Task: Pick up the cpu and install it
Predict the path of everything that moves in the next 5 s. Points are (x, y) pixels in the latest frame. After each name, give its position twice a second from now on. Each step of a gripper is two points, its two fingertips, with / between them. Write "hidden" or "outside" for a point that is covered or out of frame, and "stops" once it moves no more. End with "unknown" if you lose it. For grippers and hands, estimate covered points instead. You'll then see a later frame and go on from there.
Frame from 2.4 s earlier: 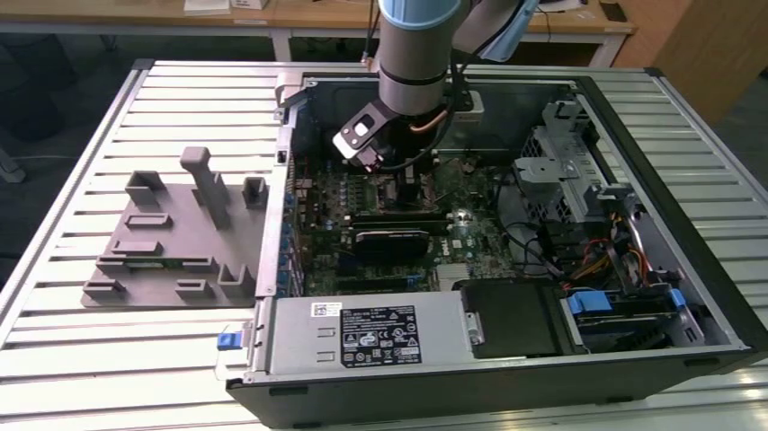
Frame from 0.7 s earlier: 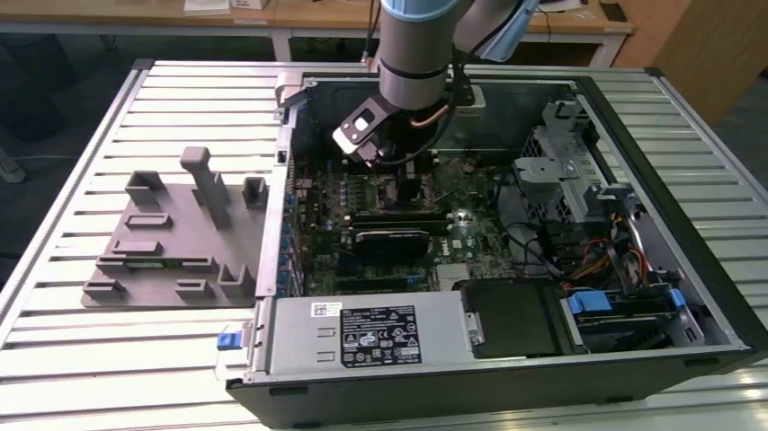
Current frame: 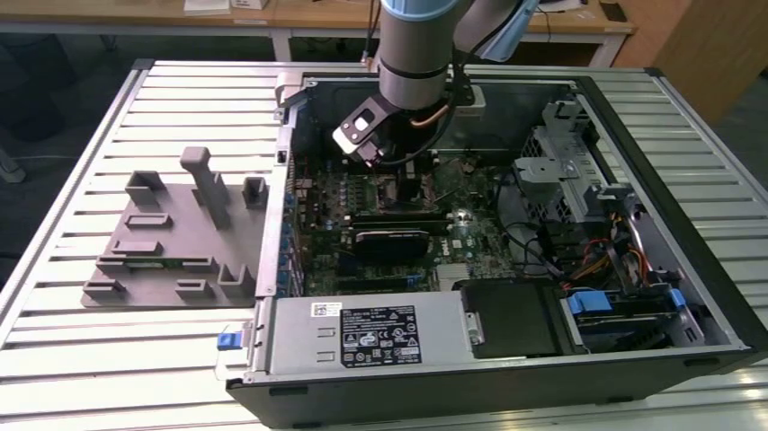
gripper: (401, 206)/(399, 180) (401, 202)/(399, 185) (400, 198)/(400, 190) stops

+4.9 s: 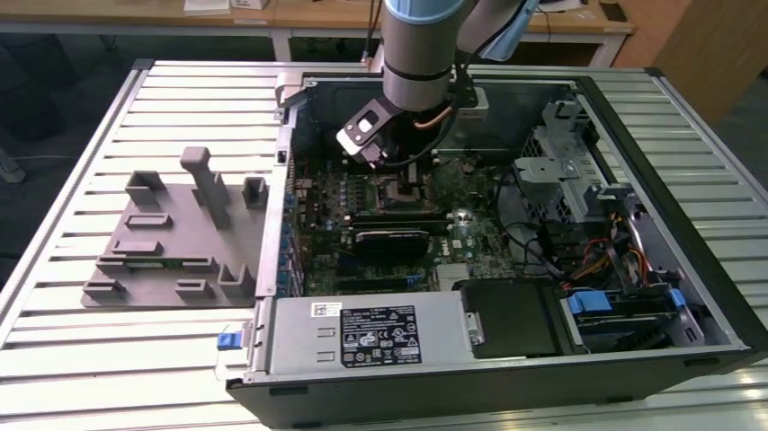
gripper: (403, 195)/(403, 195) (403, 195)/(403, 195) (403, 192)/(403, 192) (404, 187)/(404, 187) (405, 180)/(405, 180) (407, 173)/(407, 173) stops

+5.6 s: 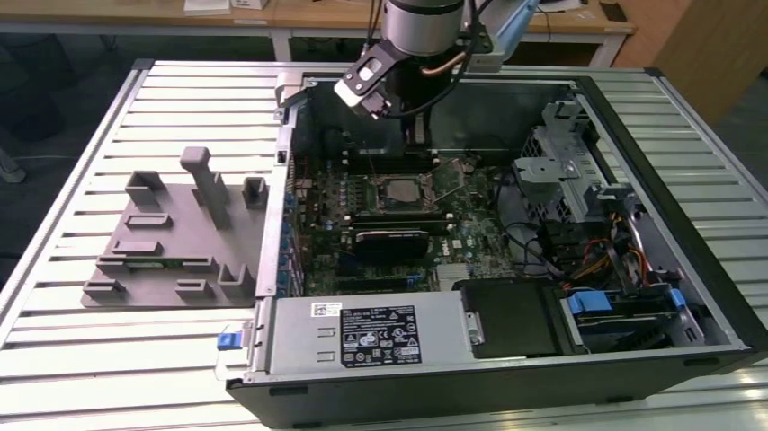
gripper: (408, 166)/(408, 165) (409, 163)/(409, 162) (409, 163)/(409, 162) (409, 163)/(409, 162) (412, 163)/(412, 162) (416, 163)/(416, 162) (422, 163)/(422, 162) (429, 163)/(429, 162) (438, 162)/(438, 162) (445, 162)/(445, 162) (453, 162)/(453, 162)

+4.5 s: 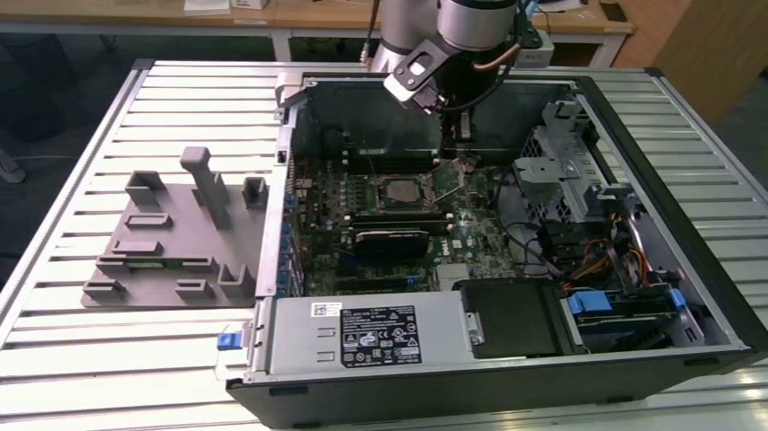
gripper: (445, 162)/(445, 162) (453, 162)/(453, 162) (461, 163)/(461, 162) (466, 164)/(466, 164) (469, 166)/(469, 166) (470, 169)/(470, 168) (471, 172)/(471, 171) (470, 175)/(470, 174) stops

